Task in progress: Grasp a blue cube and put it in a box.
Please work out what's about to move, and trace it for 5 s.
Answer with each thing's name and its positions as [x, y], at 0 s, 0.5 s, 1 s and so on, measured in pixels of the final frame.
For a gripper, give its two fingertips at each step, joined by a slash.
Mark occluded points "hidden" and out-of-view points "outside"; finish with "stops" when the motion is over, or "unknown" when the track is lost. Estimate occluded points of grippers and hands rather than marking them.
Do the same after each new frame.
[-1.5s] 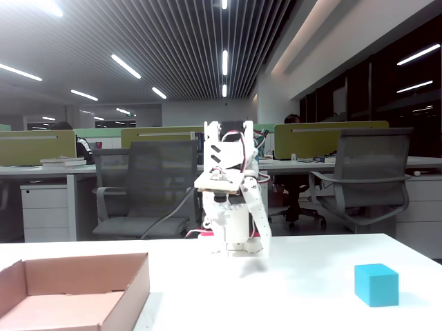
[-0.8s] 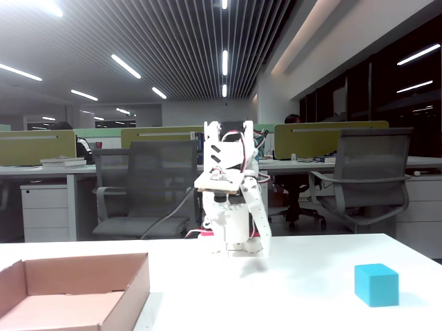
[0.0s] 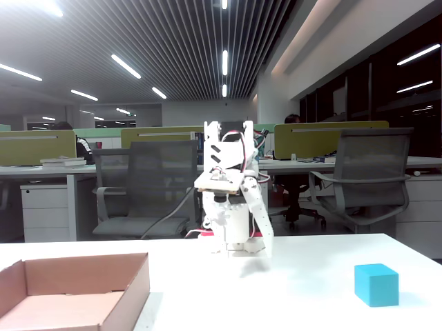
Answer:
gripper: [233, 262]/[244, 262] [233, 261]/[244, 260] [258, 195]/[271, 193] [306, 194]/[324, 192] [339, 222]/[360, 223] [349, 249]/[387, 254] [359, 274]/[394, 280] [369, 293]/[396, 298] [376, 290]/[397, 294] [373, 292]/[383, 294] [370, 292]/[374, 293]

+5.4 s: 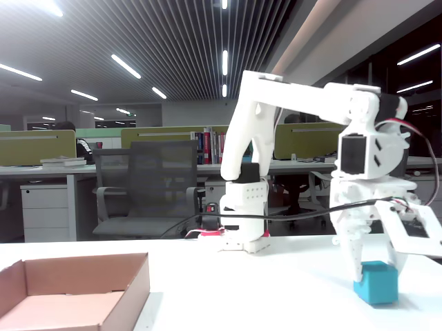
blue cube: [376, 282] [346, 234] [222, 237] [98, 241] [76, 257] [67, 289] [65, 298] stops
gripper: [371, 290]/[376, 291] [341, 243]/[346, 243] [182, 227]/[183, 227] [96, 239]/[94, 239] [73, 256]/[71, 256] [62, 287]/[59, 288] [62, 299]/[59, 301] [62, 299]/[59, 301] [67, 300]/[50, 312] [80, 288]/[62, 301] [110, 235]/[101, 239]

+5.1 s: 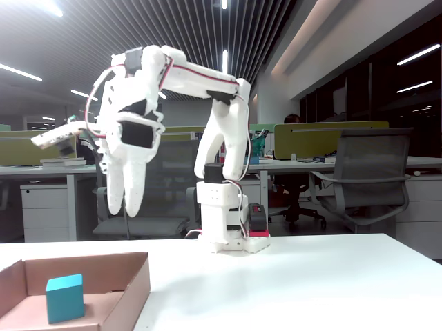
gripper: [113, 224]/[105, 225] [117, 192]/[114, 189] [144, 179]/[149, 173] [174, 189]/[184, 183] [205, 213]/[215, 210] [223, 246]/[229, 245] [227, 260]/[232, 259] [228, 261]/[234, 261] [228, 262]/[238, 262] stops

